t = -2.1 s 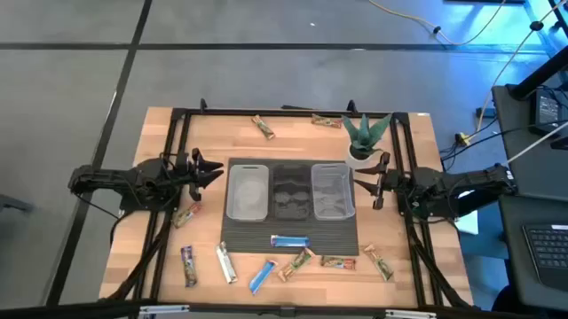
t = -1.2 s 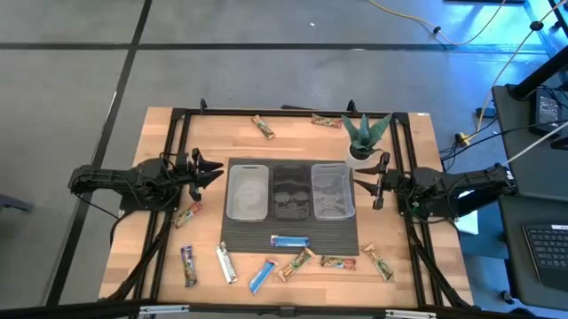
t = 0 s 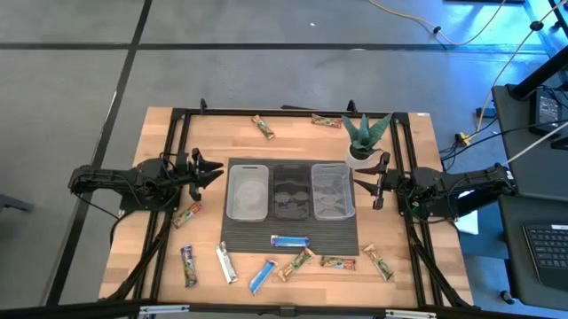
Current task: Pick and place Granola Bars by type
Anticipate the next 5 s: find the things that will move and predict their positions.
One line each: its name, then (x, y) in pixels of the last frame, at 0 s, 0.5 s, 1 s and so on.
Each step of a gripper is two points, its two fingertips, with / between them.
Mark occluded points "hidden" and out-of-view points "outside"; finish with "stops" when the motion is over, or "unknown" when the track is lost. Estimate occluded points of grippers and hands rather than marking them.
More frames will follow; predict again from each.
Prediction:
robot's right gripper: (353, 180)/(355, 171) (353, 180)/(355, 171) (353, 180)/(355, 170) (353, 180)/(355, 170) (353, 180)/(355, 171) (353, 183)/(354, 175) (369, 192)/(365, 183) (369, 189)/(363, 177) (375, 185)/(370, 169) (348, 182)/(349, 168) (368, 210)/(377, 201)

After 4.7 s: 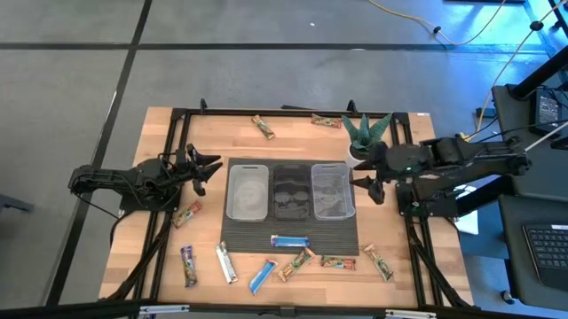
green granola bar: (379, 263) (379, 263) (379, 263) (379, 263) (379, 263) (379, 263) hidden (343, 253) hidden hidden hidden
robot's right gripper: (351, 184)/(354, 171) (374, 232)/(383, 222) (373, 263)/(384, 253) (370, 260)/(380, 250) (370, 260)/(380, 251) (373, 258)/(377, 254) (373, 254)/(377, 250) (338, 222)/(341, 217) (328, 190)/(332, 186) stops

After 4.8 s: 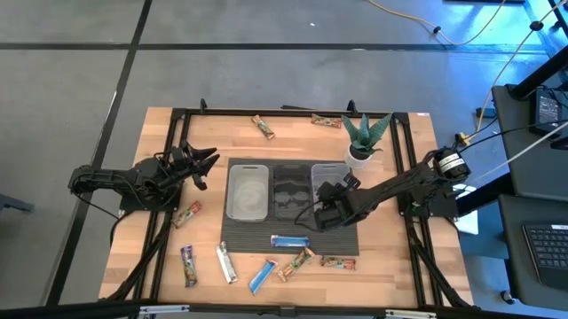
robot's left gripper: (217, 149)/(220, 155) (217, 149)/(220, 155) (218, 151)/(221, 158) (218, 151)/(221, 162) (228, 153)/(232, 167) (196, 173)/(206, 184) (186, 195)/(197, 203) (189, 198)/(198, 206) (189, 201)/(196, 210) (195, 198)/(201, 207) (188, 205)/(193, 213)
robot's right gripper: (327, 193)/(331, 189) (332, 195)/(338, 186) (348, 211)/(353, 201) (348, 210)/(350, 200) stops

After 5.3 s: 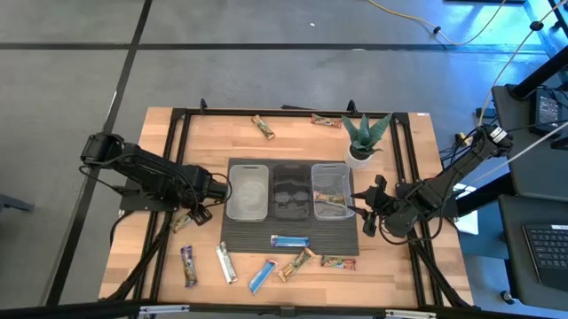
red and green granola bar: (186, 219) (190, 222) (204, 222) (203, 222) (201, 223) (199, 222) (199, 222) (200, 216) (216, 200) (236, 190) (249, 192)
robot's left gripper: (187, 210)/(192, 217) (194, 215)/(199, 221) (208, 216)/(212, 223) (206, 219)/(209, 226) (206, 221)/(208, 226) (204, 219)/(205, 223) (204, 220)/(205, 223) (206, 217)/(207, 220) (218, 201)/(220, 203) (242, 181)/(244, 183) (253, 190)/(255, 192)

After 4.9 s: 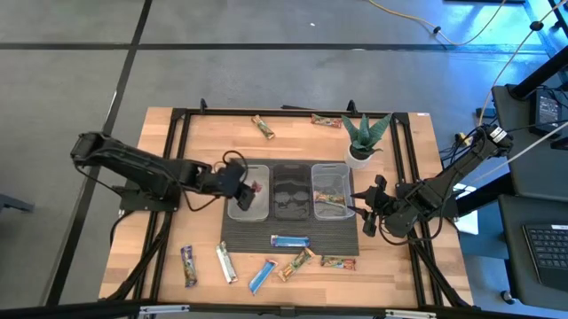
robot's left gripper: (253, 189)/(255, 191) (254, 188)/(256, 190) (253, 187)/(256, 190) (253, 188)/(256, 192) (257, 190)/(259, 194) (251, 195)/(251, 201) (245, 192)/(244, 198) stops
robot's right gripper: (347, 207)/(350, 196) (347, 207)/(350, 197) (347, 207)/(350, 197) (348, 205)/(351, 195) (344, 209)/(346, 197) (320, 228)/(319, 215) (294, 249)/(293, 237) (289, 245)/(289, 233) (290, 247)/(289, 230) (294, 246)/(295, 229) (295, 246)/(296, 229)

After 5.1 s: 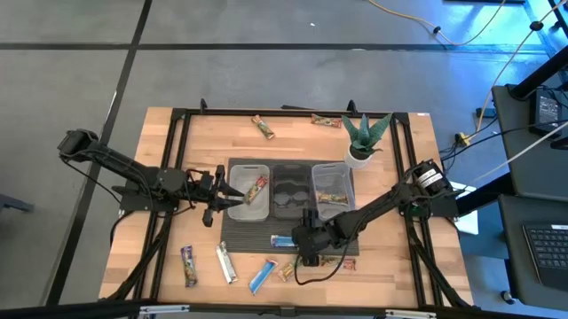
blue granola bar: (290, 241) (289, 240) (289, 240) (289, 240) (289, 241) (289, 242) (288, 243) (288, 244) (292, 237) (291, 216) (290, 194)
robot's right gripper: (295, 246)/(296, 230) (296, 245)/(295, 233) (296, 244)/(296, 234) (296, 243)/(296, 236) (296, 242)/(296, 236) (295, 243)/(294, 238) (295, 244)/(294, 239) (295, 245)/(294, 240) (301, 239)/(300, 233) (296, 198)/(299, 194) (293, 194)/(296, 190)

